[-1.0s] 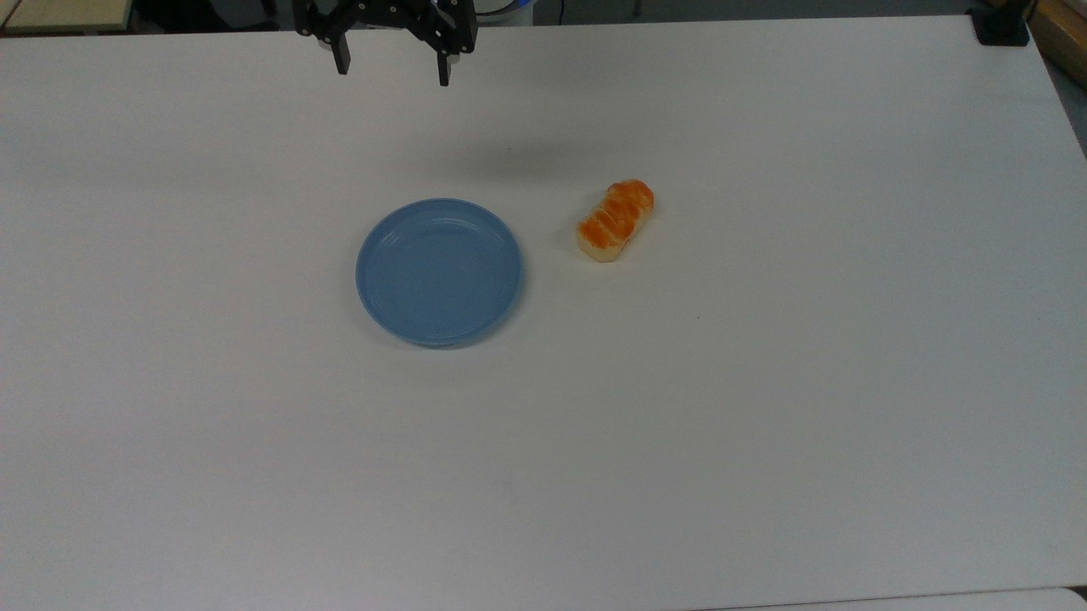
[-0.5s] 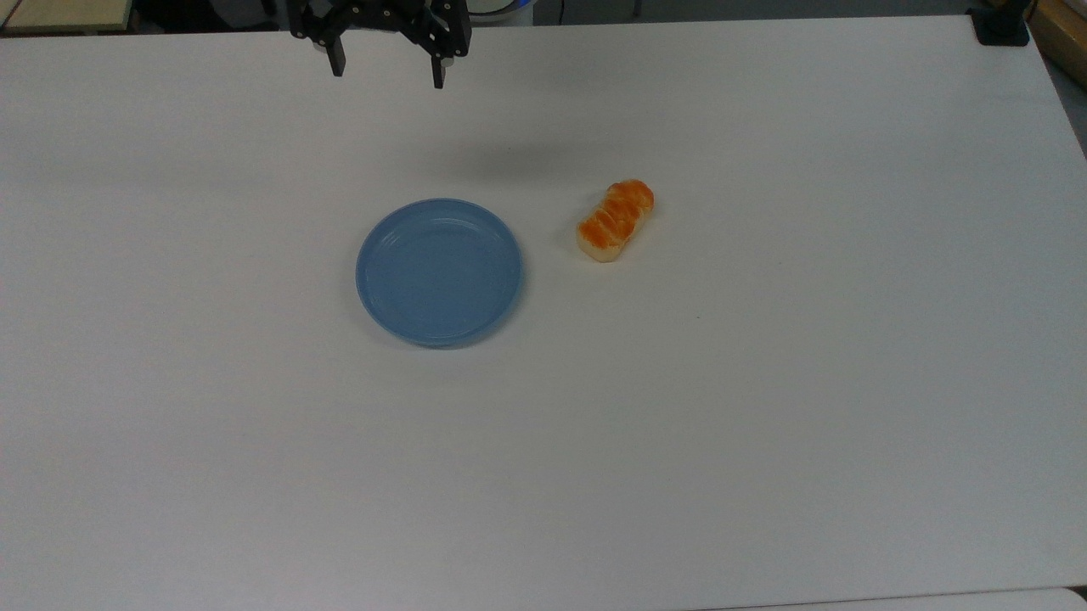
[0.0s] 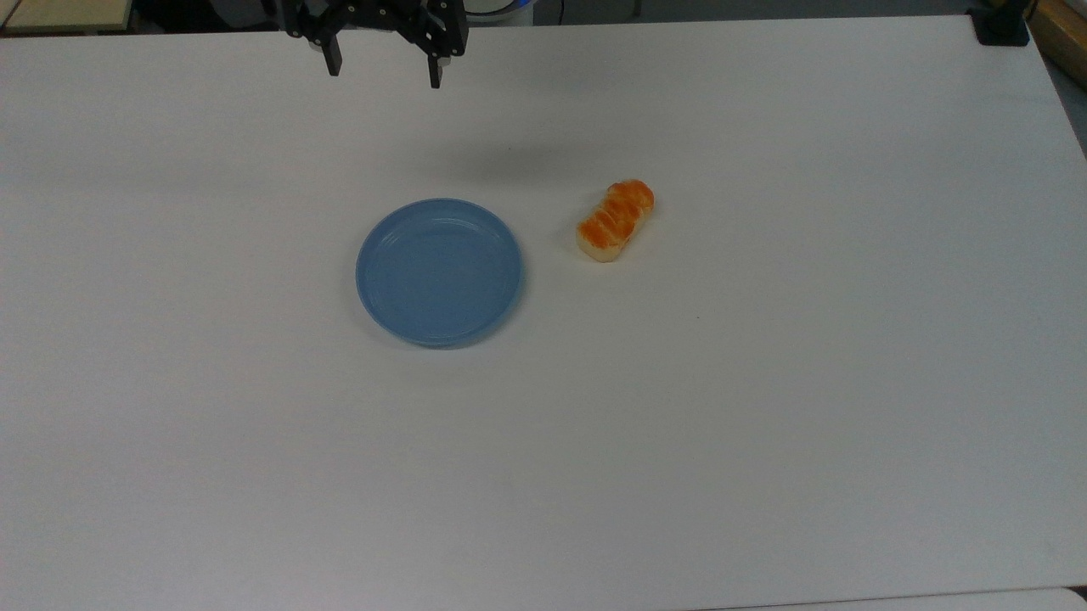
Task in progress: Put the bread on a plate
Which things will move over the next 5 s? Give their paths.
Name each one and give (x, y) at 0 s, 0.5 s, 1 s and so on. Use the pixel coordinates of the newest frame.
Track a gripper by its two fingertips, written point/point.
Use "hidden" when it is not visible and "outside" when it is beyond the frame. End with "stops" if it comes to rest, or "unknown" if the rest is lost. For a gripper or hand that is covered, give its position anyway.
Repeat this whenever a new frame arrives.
golden bread roll: (617, 221) (617, 221) (617, 221) (617, 221) (617, 221) (617, 221) (618, 221) (629, 222) (613, 211) (548, 224) (473, 235)
black two-finger gripper: (335, 75)/(435, 87) (331, 84)/(433, 98) (345, 87)/(445, 99) (397, 103)/(491, 117) (465, 136)/(550, 158) (534, 178)/(612, 204) (573, 210)/(646, 237) (594, 221)/(649, 245) (583, 216)/(622, 235) (519, 226)/(559, 243) (446, 236)/(488, 254)

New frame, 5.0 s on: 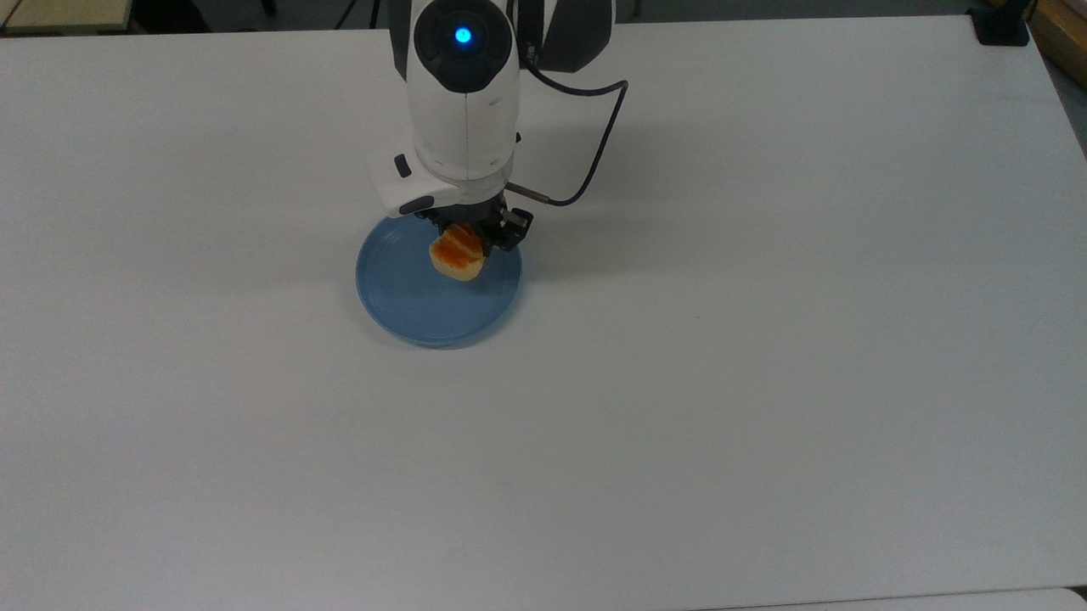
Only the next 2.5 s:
golden bread roll: (470, 236) (448, 268) (443, 285) stops
black two-finger gripper: (443, 236)/(486, 255) (421, 266)/(462, 287) (397, 265)/(469, 295) (378, 260)/(459, 290) (347, 126)/(447, 139) (329, 61)/(435, 68)

